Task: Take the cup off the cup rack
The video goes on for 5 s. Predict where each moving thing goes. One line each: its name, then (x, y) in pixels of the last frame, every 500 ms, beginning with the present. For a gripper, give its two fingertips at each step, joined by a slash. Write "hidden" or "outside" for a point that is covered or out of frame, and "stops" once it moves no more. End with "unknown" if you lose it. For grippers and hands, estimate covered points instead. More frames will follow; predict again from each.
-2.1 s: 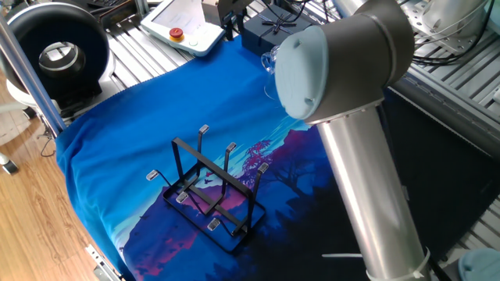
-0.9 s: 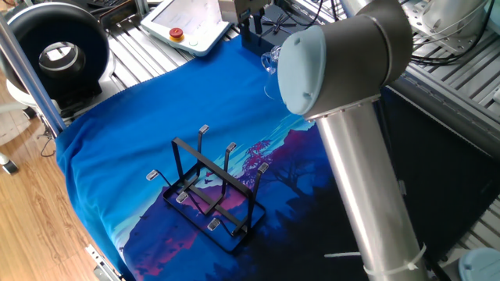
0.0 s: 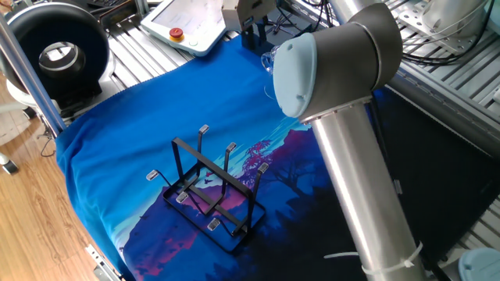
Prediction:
clear glass mug: (280, 73) (280, 73) (280, 73) (280, 73) (280, 73) (280, 73) (280, 73) (280, 73) (284, 74) (290, 76) (293, 77)
gripper: (254, 50)/(264, 43) (245, 48)/(255, 41) (218, 39)/(227, 32) (216, 38)/(226, 32) (222, 40)/(232, 33) (225, 40)/(235, 32) (232, 41)/(242, 34) (253, 50)/(262, 43) (266, 60)/(276, 53) (281, 64)/(291, 58) (290, 68)/(301, 61)

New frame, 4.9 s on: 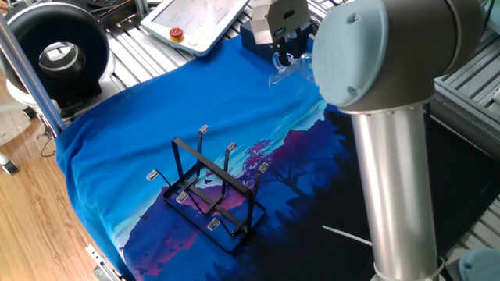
clear glass mug: (293, 77) (300, 79) (312, 82) hidden hidden hidden hidden hidden hidden hidden hidden
gripper: (287, 67)/(298, 60) (293, 70)/(304, 63) (300, 79)/(311, 70) (299, 62)/(308, 53) (299, 39)/(305, 28) (295, 38)/(301, 27) (287, 45)/(295, 34) (295, 51)/(302, 39) (303, 51)/(310, 37) (305, 48)/(308, 41) (300, 51)/(304, 45)

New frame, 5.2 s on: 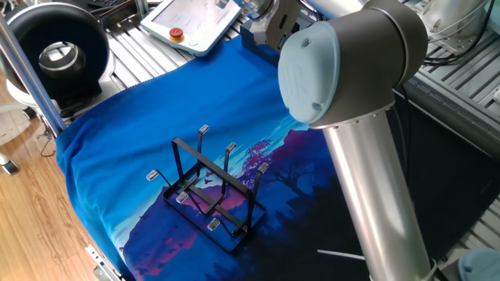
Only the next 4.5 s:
gripper: (302, 49)/(305, 42) (305, 43)/(306, 41) (305, 41)/(306, 38) (305, 37)/(306, 35) (295, 41)/(299, 34) (297, 27)/(299, 19) (294, 21)/(296, 14) (297, 18)/(298, 15) (291, 15)/(292, 13) (290, 18)/(291, 15)

